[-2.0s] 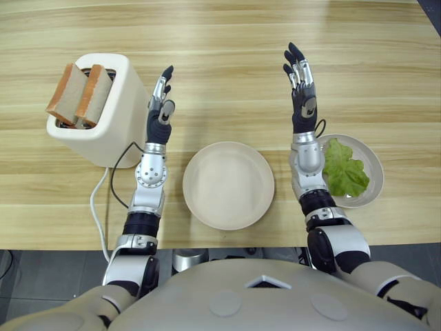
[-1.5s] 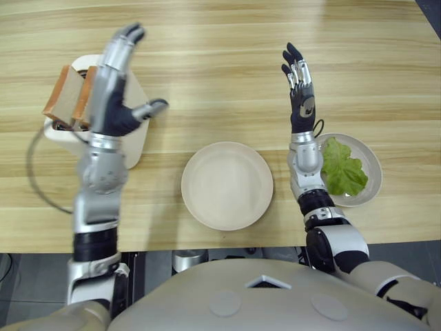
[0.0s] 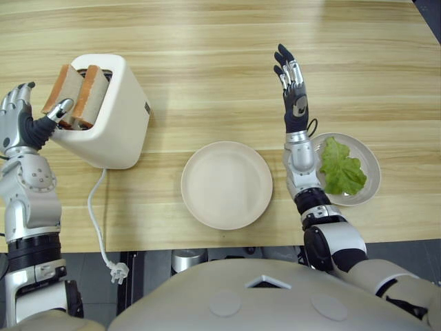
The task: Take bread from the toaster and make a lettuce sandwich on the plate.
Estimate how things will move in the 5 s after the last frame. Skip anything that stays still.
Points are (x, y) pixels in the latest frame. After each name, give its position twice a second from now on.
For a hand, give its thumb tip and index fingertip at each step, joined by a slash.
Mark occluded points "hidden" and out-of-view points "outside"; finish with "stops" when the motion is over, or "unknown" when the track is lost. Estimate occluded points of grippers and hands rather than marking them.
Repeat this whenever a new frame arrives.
slice of bread: (68, 99) (49, 69) (31, 39) (56, 11) (195, 123) (231, 176) (232, 181) (230, 179) (223, 172) stops
green lettuce leaf: (340, 168) (340, 168) (340, 168) (343, 169) (341, 167) (339, 165) (339, 164) (340, 163) (345, 159) (342, 158) (328, 154)
left robot hand: (72, 101)/(34, 84) (46, 79)/(21, 57) (21, 56)/(8, 30) (18, 14)/(11, 5) (173, 115)/(168, 105) (220, 165)/(217, 152) (225, 165)/(224, 152) (227, 160)/(227, 144) (222, 151)/(219, 130) (220, 149)/(215, 125) (215, 141)/(206, 113)
right robot hand: (302, 99)/(279, 45) (302, 99)/(280, 45) (302, 99)/(280, 44) (324, 110)/(317, 32) (355, 149)/(374, 93) (352, 173)/(369, 130) (346, 179)/(359, 138) (344, 179)/(351, 140) (350, 172)/(350, 137) (349, 168)/(347, 137) (341, 158)/(339, 142)

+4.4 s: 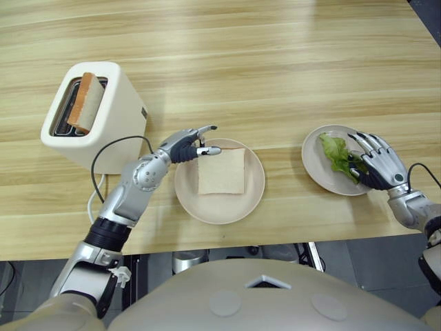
green lettuce leaf: (344, 158) (335, 159) (303, 132) (260, 132) (223, 161) (219, 164) (220, 157) stops
left robot hand: (220, 150)/(217, 128) (216, 143)/(207, 115) (212, 136)/(199, 104) (197, 114)/(175, 64) (148, 87)/(109, 28) (96, 87)/(49, 50) (90, 88)/(38, 57) (93, 89)/(42, 58) (97, 90)/(47, 58) (100, 91)/(51, 59) (104, 93)/(56, 61)
right robot hand: (350, 170)/(348, 134) (347, 163)/(345, 147) (318, 141)/(315, 125) (277, 140)/(271, 124) (237, 160)/(230, 146) (231, 161)/(220, 143) (236, 157)/(213, 126) (234, 169)/(214, 133) (232, 181)/(216, 141) (230, 186)/(216, 147) (226, 182)/(216, 154)

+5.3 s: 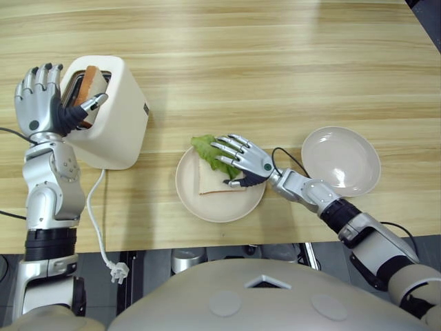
slice of bread: (92, 100) (92, 100) (91, 99) (91, 99) (90, 98) (90, 97) (90, 98) (82, 86) (128, 91) (201, 116) (224, 154)
green lettuce leaf: (219, 156) (218, 160) (218, 165) (217, 169) (218, 168) stops
left robot hand: (107, 96)/(61, 66) (110, 97)/(64, 67) (112, 99)/(68, 69) (115, 101)/(72, 71) (112, 98)/(68, 69) (109, 96)/(64, 68) (99, 98)/(69, 77) (81, 81)/(61, 68) (123, 78)/(109, 65) (197, 99)/(191, 85) (224, 135)/(220, 126)
right robot hand: (224, 181)/(216, 158) (225, 182)/(217, 163) (226, 182)/(218, 168) (227, 183)/(218, 173) (226, 184)/(214, 156) (225, 186)/(210, 139) (226, 184)/(210, 130) (228, 177)/(216, 123) (252, 147)/(251, 89) (281, 113)/(294, 49) (278, 117)/(288, 55)

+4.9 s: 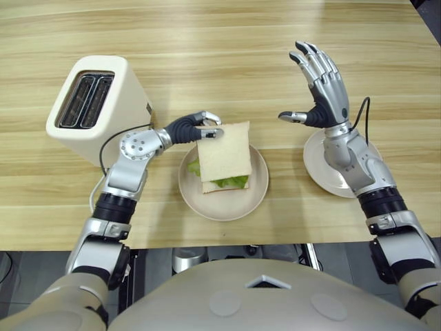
slice of bread: (225, 171) (226, 171) (228, 170) (226, 169) (223, 167) (225, 169) (227, 172) (229, 172) (232, 171) (228, 170) (234, 128)
slice of bread: (224, 152) (224, 165) (229, 167) (227, 165) (224, 164) (224, 165) (225, 170) (228, 168) (232, 168) (227, 168) (234, 123)
green lettuce leaf: (220, 167) (221, 169) (224, 169) (222, 167) (220, 166) (220, 168) (223, 171) (225, 170) (228, 170) (224, 169) (232, 126)
large beige plate: (223, 178) (223, 178) (224, 176) (221, 174) (218, 171) (218, 172) (221, 174) (223, 174) (225, 174) (220, 173) (229, 127)
left robot hand: (223, 132)/(220, 123) (225, 148)/(221, 138) (228, 149)/(225, 140) (225, 149)/(222, 139) (221, 148)/(219, 138) (225, 152)/(225, 140) (182, 88)/(163, 57) (181, 105)/(183, 97) (172, 202)/(180, 196) (170, 191)/(174, 186) (202, 163)/(205, 157)
right robot hand: (278, 116)/(289, 54) (274, 121)/(284, 61) (259, 162)/(246, 109) (251, 188)/(227, 142) (243, 211)/(214, 173) (244, 223)/(211, 192) (245, 225)/(214, 194) (258, 181)/(253, 177) (274, 230)/(271, 226) (260, 222)/(252, 218) (247, 179)/(242, 174)

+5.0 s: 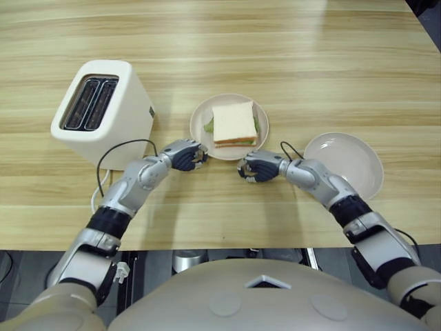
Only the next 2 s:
slice of bread: (234, 128) (240, 108) (246, 98) stops
slice of bread: (234, 123) (240, 101) (246, 92) stops
green lettuce leaf: (232, 126) (238, 105) (244, 96) stops
large beige plate: (229, 127) (235, 107) (242, 96) stops
left robot hand: (202, 163)/(205, 157) (211, 145)/(213, 139) (198, 121)/(204, 106) (140, 88)/(159, 42) (169, 88)/(176, 51)
right robot hand: (247, 179)/(242, 174) (247, 153)/(243, 148) (260, 130)/(250, 118) (315, 96)/(285, 48) (327, 100)/(308, 28)

